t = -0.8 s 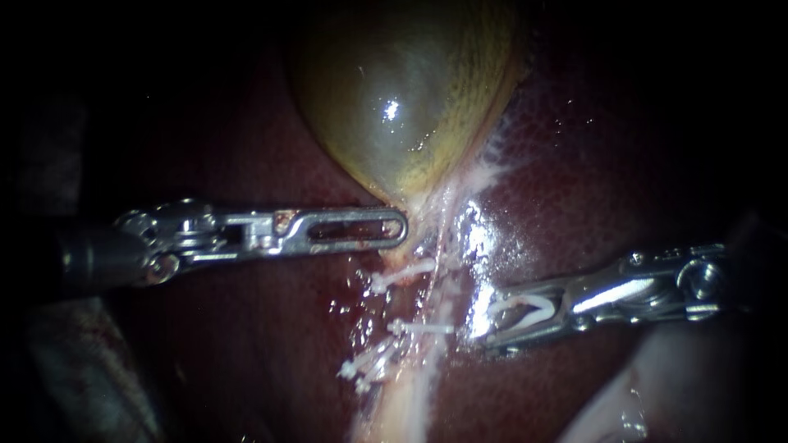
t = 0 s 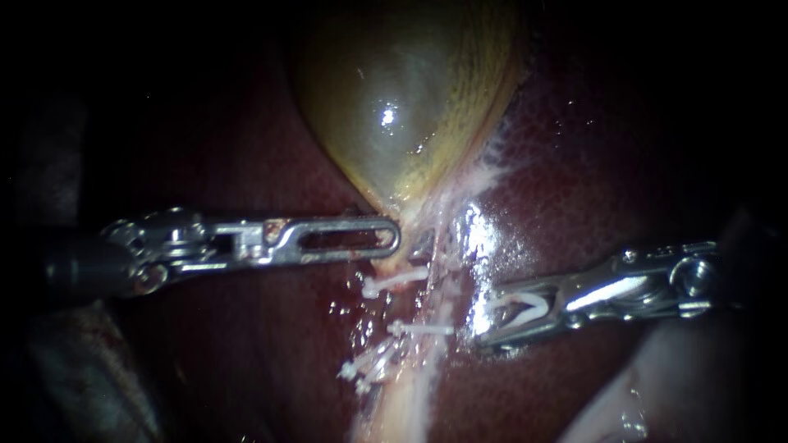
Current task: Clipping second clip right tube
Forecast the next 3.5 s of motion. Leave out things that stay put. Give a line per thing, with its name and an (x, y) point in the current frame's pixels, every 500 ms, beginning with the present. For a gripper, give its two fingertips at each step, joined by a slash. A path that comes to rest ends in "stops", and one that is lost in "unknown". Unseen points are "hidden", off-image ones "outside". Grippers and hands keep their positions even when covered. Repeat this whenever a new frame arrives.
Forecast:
yellow-green gallbladder: (403, 101) (394, 106) (386, 111) stops
white surgical clip: (517, 313) (481, 310) (449, 307) (434, 306) (418, 309) (404, 311) (397, 309) (393, 307)
left gripper: (400, 235)/(396, 240) (370, 240)/(366, 245) (345, 244)/(342, 249) stops
right gripper: (489, 292)/(475, 345) (453, 290)/(440, 340) (422, 289)/(409, 336) (409, 288)/(393, 332) (393, 295)/(378, 333) (378, 301)/(365, 333) (366, 304)/(357, 323) (359, 306)/(352, 316)

